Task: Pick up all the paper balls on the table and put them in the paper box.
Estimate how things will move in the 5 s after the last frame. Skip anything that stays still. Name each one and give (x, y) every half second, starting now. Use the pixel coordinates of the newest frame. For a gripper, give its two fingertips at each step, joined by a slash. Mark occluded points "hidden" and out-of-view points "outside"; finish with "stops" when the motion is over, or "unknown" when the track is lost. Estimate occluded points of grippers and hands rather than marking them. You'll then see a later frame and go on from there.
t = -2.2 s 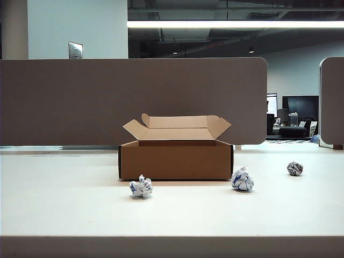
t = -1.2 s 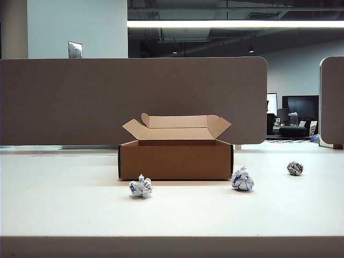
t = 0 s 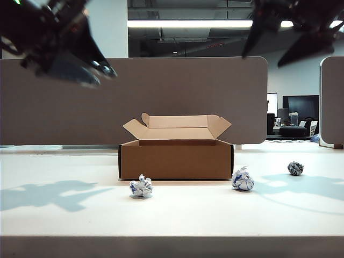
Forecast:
white and blue paper ball: (141, 187) (141, 187) (141, 187) (141, 187) (141, 187) (141, 187) (141, 187) (141, 188) (140, 188) (130, 189) (132, 182)
white and blue paper ball: (242, 180) (242, 180) (242, 180) (242, 180) (242, 180) (242, 180) (245, 180) (247, 180) (248, 180) (248, 180) (246, 166)
robot's left gripper: (99, 89)/(115, 82) (119, 118)/(135, 117) (123, 148)/(138, 150) (130, 167)/(144, 169) (140, 172)/(155, 175) (139, 178)/(153, 183) (137, 184)/(147, 190) (143, 180)/(151, 185) (149, 182)/(151, 183) (140, 189)/(145, 193) (140, 189)/(142, 191)
robot's right gripper: (240, 61)/(276, 69) (225, 116)/(261, 116) (223, 125)/(261, 126) (223, 162)/(262, 162) (221, 165)/(257, 166) (222, 182)/(254, 183) (228, 184)/(251, 184) (233, 186)/(248, 185) (234, 186)/(249, 185) (235, 186)/(249, 185) (233, 174)/(246, 173)

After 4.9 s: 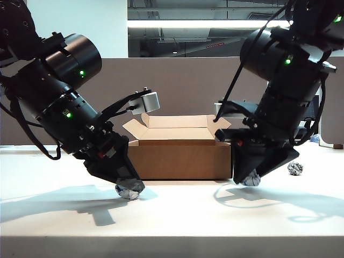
white and blue paper ball: (128, 190) (145, 154) hidden hidden hidden hidden hidden hidden hidden hidden hidden
white and blue paper ball: (250, 176) (230, 130) hidden hidden hidden hidden hidden hidden hidden hidden hidden
black and white paper ball: (295, 169) (295, 169) (295, 169) (295, 169) (295, 169) (295, 169) (295, 169) (295, 169) (292, 163) (278, 145) (225, 119)
robot's left gripper: (140, 189)/(142, 191) (160, 137)/(163, 138) (162, 115)/(169, 118) (138, 94)/(146, 95) (102, 61)/(114, 58) (100, 54)/(113, 50) stops
robot's right gripper: (235, 182)/(249, 181) (212, 121)/(223, 121) (187, 122)/(205, 122) (218, 101)/(237, 100) (276, 115)/(298, 113) (285, 161)/(307, 157) (285, 164)/(306, 161) (289, 173)/(305, 171) (291, 171)/(301, 170) (274, 146)/(283, 146) (210, 118)/(217, 120)

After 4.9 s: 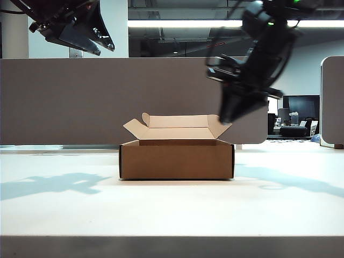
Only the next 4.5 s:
robot's left gripper: (101, 53)/(114, 49) (101, 53)/(114, 49) (99, 56)/(101, 56) (64, 1)/(66, 1) outside outside outside outside outside outside
robot's right gripper: (219, 120)/(227, 122) (195, 113)/(212, 117) (210, 69)/(210, 69) outside outside outside outside outside outside outside

